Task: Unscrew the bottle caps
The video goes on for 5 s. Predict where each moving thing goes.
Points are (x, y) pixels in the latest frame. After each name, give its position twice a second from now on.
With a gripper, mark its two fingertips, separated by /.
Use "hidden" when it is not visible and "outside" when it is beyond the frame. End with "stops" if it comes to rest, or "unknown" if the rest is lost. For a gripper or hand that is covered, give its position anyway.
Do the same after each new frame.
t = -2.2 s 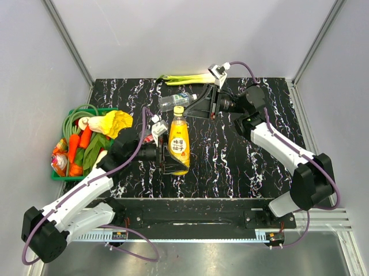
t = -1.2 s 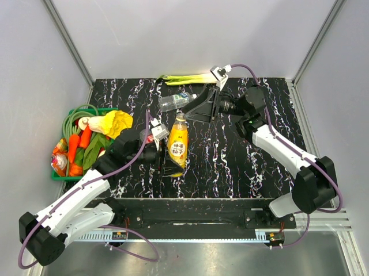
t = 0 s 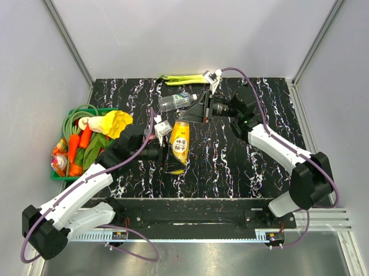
orange juice bottle: (180, 145) (184, 144) (190, 142) (210, 137) (226, 134) stops
robot's left gripper: (181, 159)/(186, 166) (176, 153)/(186, 164) (174, 149)/(186, 156) (176, 144)/(188, 148) (177, 145)/(188, 150) (177, 145)/(188, 150) (176, 145)/(188, 150) (176, 146)/(188, 151) (172, 147)/(185, 152) (171, 129)/(186, 134) (171, 106)/(187, 112)
robot's right gripper: (178, 117)/(178, 116) (179, 119)/(179, 118) (189, 117)/(193, 115) (212, 115)/(217, 114) (231, 114)/(237, 114) (230, 117)/(239, 117) (227, 118)/(240, 117) (224, 119)/(239, 118) (217, 111)/(237, 109) (208, 111)/(226, 105) (210, 112)/(226, 106)

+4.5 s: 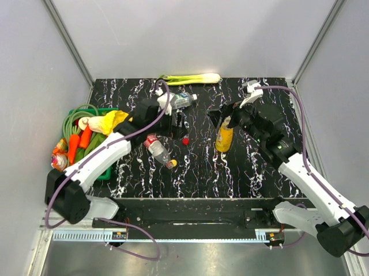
clear water bottle with white cap: (176, 102) (176, 102) (176, 102) (177, 102) (178, 103) (181, 106) (174, 77) (166, 105) (171, 128) (179, 141) (181, 140)
robot's left gripper: (171, 126)/(187, 132) (171, 105)/(186, 111) (163, 97)/(176, 106) (164, 94)/(175, 104) (165, 102)/(175, 112) (165, 113)/(173, 119) (161, 91)/(171, 97) (157, 122)/(167, 127) (163, 151)/(169, 155) (171, 160)/(178, 165) (172, 159)/(179, 165)
robot's right gripper: (208, 111)/(225, 105) (211, 112)/(227, 107) (213, 115)/(230, 111) (214, 116)/(230, 112) (214, 117)/(231, 113) (215, 118)/(231, 114) (214, 114)/(230, 110) (204, 105)/(216, 104) (192, 112)/(198, 115) (179, 111)/(185, 114) (178, 111)/(185, 113)

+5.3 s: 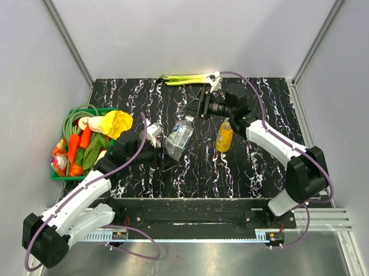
robot's left gripper: (171, 156)/(178, 162) (172, 155)/(179, 161) (175, 147)/(185, 155) (179, 148)/(186, 153) (172, 145)/(180, 151) (167, 142)/(178, 148) (164, 142)/(176, 148) (163, 142)/(174, 148) (164, 143)/(175, 149) (165, 145)/(177, 151) (172, 148)/(182, 153)

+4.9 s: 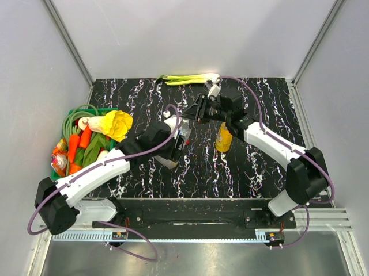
clear water bottle with white cap: (179, 140) (180, 143) (180, 145) (180, 146) (180, 148) (180, 146) (180, 143) (180, 139) (179, 135) stops
robot's left gripper: (170, 148)/(181, 153) (177, 152)/(185, 156) (182, 152)/(187, 157) (187, 152)/(187, 158) (188, 154)/(184, 161) (185, 148)/(185, 156) (181, 149)/(186, 157) (174, 145)/(183, 152) (165, 140)/(177, 147) stops
robot's right gripper: (180, 116)/(183, 117) (179, 119)/(182, 119) (179, 118)/(181, 117) (179, 115)/(179, 114) (182, 116)/(181, 113) (184, 117)/(183, 107) (186, 112)/(187, 106) (185, 111)/(192, 109) (184, 112)/(190, 112) stops

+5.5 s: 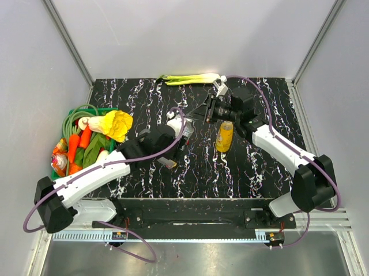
clear water bottle with white cap: (181, 137) (180, 142) (184, 145) (185, 147) (185, 148) (184, 145) (180, 138) (182, 134) (182, 131) (182, 131) (179, 137)
robot's left gripper: (170, 145)/(181, 151) (178, 149)/(185, 154) (190, 152)/(192, 159) (192, 156)/(190, 164) (192, 155)/(190, 164) (186, 150)/(189, 158) (177, 142)/(185, 150) (172, 140)/(183, 147) (169, 140)/(181, 146) (169, 139)/(181, 146) (174, 144)/(184, 150)
robot's right gripper: (187, 116)/(189, 116) (185, 116)/(186, 116) (188, 116)/(188, 115) (191, 118)/(190, 115) (194, 120)/(190, 106) (194, 113)/(194, 100) (190, 106)/(197, 101) (187, 108)/(194, 108) (188, 110)/(192, 110) (189, 110)/(191, 110) (190, 113)/(191, 113)

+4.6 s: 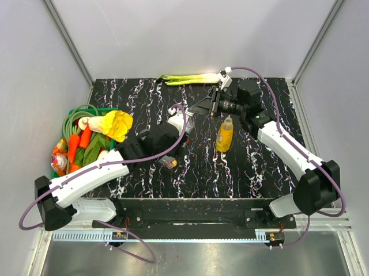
clear water bottle with white cap: (182, 131) (179, 139) (182, 141) (183, 145) (184, 148) (183, 147) (180, 141) (178, 138) (176, 135) (176, 135) (176, 139)
robot's left gripper: (170, 140)/(182, 146) (174, 144)/(184, 150) (185, 148)/(189, 155) (191, 155)/(189, 162) (192, 158)/(187, 165) (191, 156)/(189, 164) (182, 150)/(187, 157) (167, 144)/(177, 151) (165, 144)/(176, 150) (164, 143)/(176, 150) (170, 145)/(180, 151)
robot's right gripper: (190, 110)/(191, 110) (189, 113)/(190, 113) (189, 113)/(189, 113) (193, 117)/(192, 115) (195, 118)/(194, 116) (201, 115)/(196, 101) (196, 99)/(202, 94) (188, 104)/(195, 106) (180, 114)/(185, 116) (183, 114)/(184, 115) (184, 115)/(185, 115)

